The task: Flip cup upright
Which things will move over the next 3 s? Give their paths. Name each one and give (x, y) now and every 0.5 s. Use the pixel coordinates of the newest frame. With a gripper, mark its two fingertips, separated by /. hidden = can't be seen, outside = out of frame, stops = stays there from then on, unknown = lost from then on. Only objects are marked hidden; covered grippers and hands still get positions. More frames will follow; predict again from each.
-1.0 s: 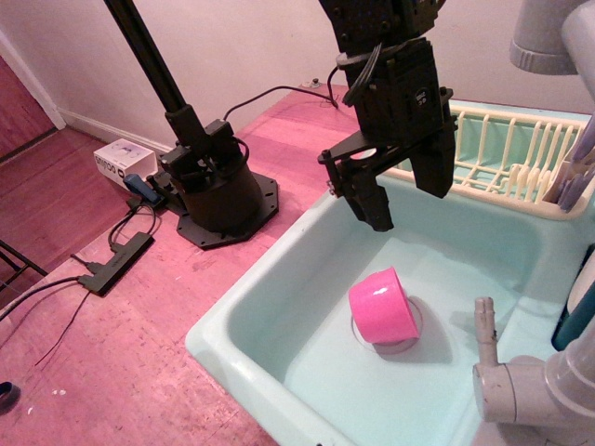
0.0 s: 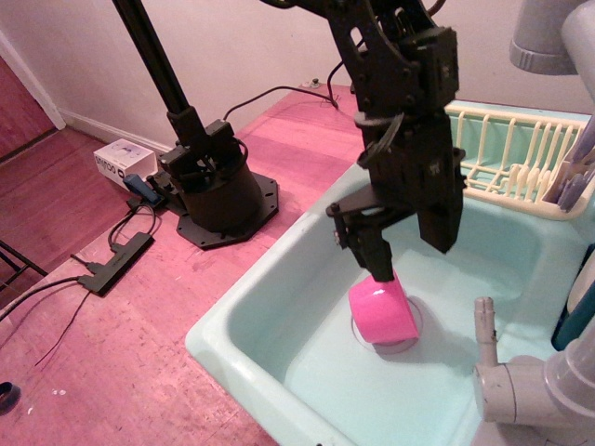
black robot gripper: (385, 279)/(441, 250) (370, 311)/(431, 288) (363, 329)/(425, 309) (365, 334)/(399, 326) (351, 334)/(361, 334) (323, 341)/(358, 334) (309, 340)/(377, 325)

